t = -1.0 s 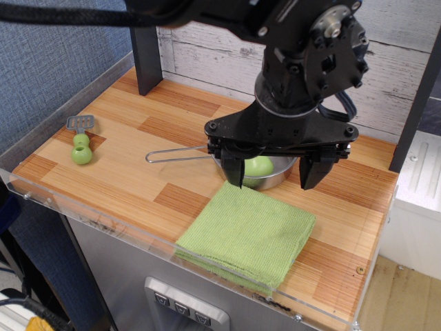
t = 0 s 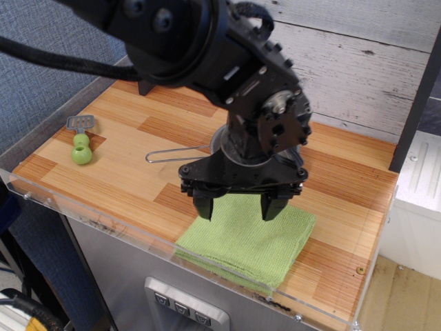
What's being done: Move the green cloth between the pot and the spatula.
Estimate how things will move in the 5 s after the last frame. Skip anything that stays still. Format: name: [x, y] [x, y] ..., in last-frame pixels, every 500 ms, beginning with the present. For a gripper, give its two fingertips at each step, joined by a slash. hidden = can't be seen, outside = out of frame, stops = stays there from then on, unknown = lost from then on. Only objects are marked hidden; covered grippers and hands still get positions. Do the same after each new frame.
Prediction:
green folded cloth: [246, 236] [246, 236] [248, 235] [212, 224] [191, 206] [174, 185] [164, 163] [165, 137] [158, 132] [157, 135] [156, 136]
green toy apple: hidden [258, 168] [259, 167] [245, 163] [239, 160] [236, 156] [235, 153] [237, 153] stops
black robot gripper: [208, 220]/[266, 220] [214, 236]/[267, 233] [217, 237]/[268, 234] [180, 227]/[231, 220] [161, 209]/[210, 200] [147, 188]/[194, 178] [140, 166]/[183, 155] [140, 144]/[181, 132] [132, 141]/[172, 128] [135, 108]/[177, 92] [128, 70]/[177, 50]

